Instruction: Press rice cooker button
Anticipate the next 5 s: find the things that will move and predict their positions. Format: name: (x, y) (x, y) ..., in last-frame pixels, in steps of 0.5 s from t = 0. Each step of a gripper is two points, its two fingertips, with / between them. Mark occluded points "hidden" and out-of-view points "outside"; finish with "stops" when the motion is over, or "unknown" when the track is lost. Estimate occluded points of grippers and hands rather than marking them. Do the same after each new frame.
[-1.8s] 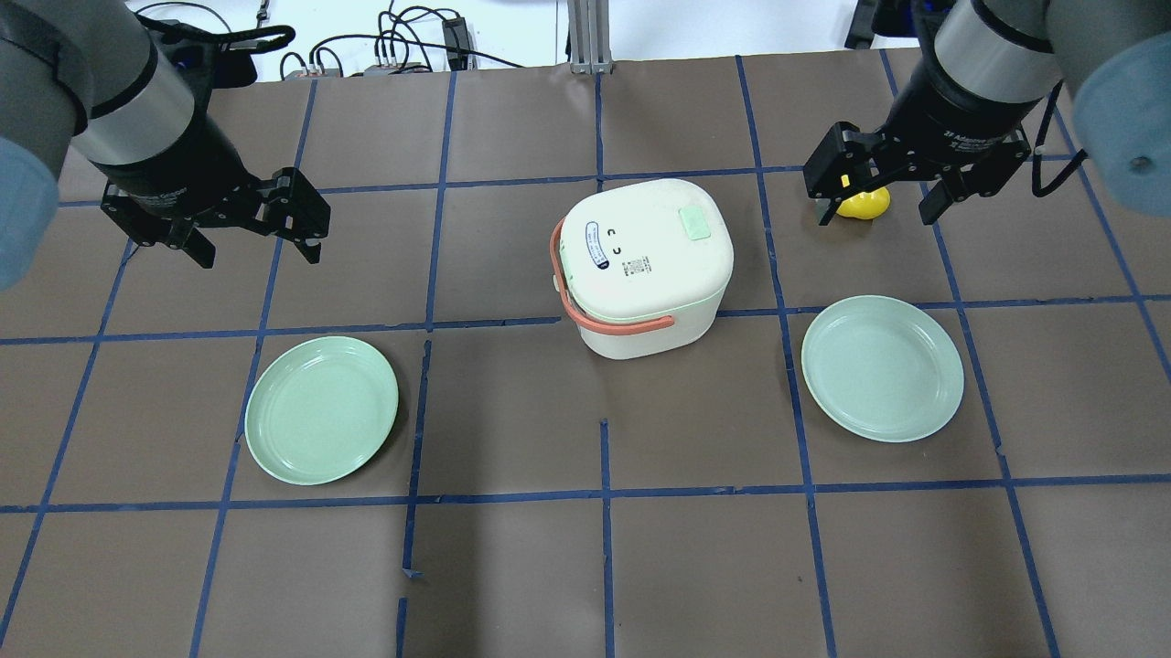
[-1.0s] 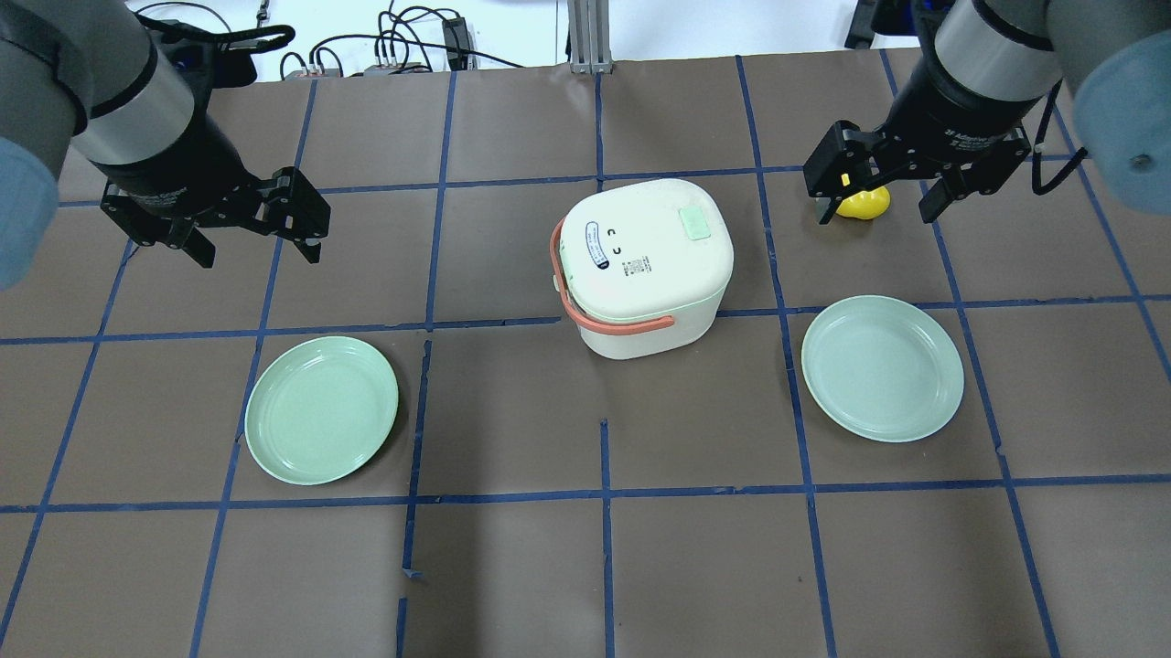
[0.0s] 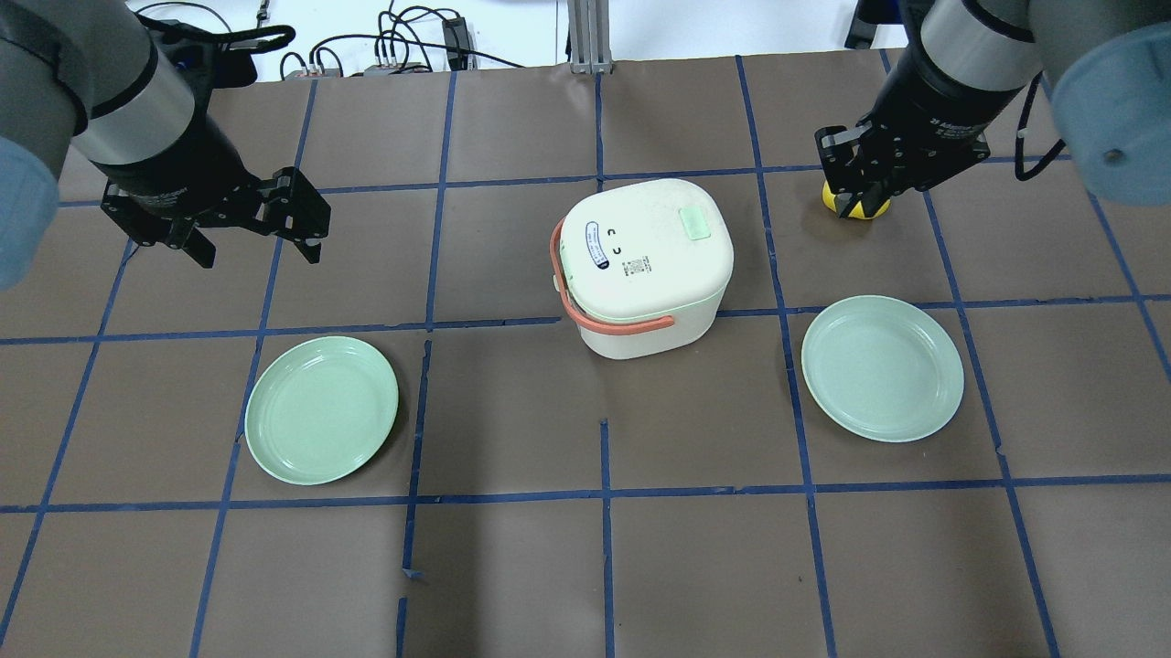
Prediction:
robot's right gripper: (833, 208)/(871, 208) (776, 198)/(776, 198) (741, 176)/(741, 176) (705, 180)/(705, 180) (697, 186)/(697, 186) (694, 195)/(694, 195) (692, 200)/(693, 200) (693, 211)/(693, 211) stops

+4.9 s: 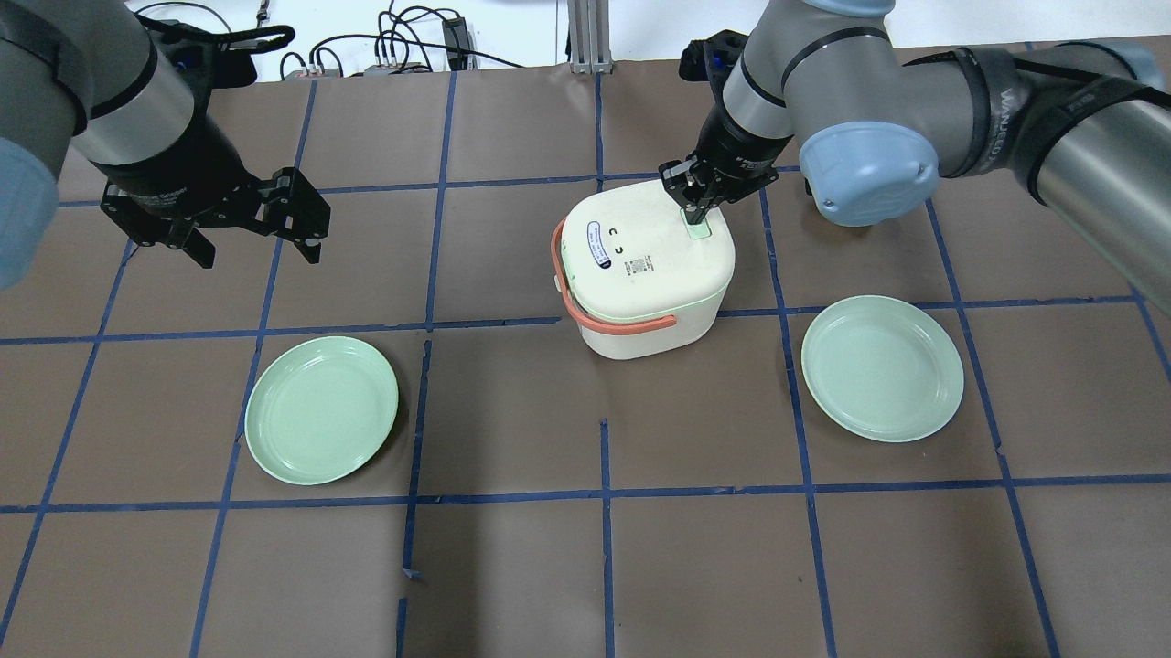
robot's right gripper: (693, 216)/(694, 216) (693, 214)/(693, 214) (692, 207)/(698, 206) (683, 199)/(736, 194) (730, 177)/(815, 170) (815, 160)/(910, 157) (848, 120)/(953, 113) (851, 101)/(958, 93) (841, 107)/(945, 100) (829, 168)/(930, 164) (833, 177)/(934, 172)

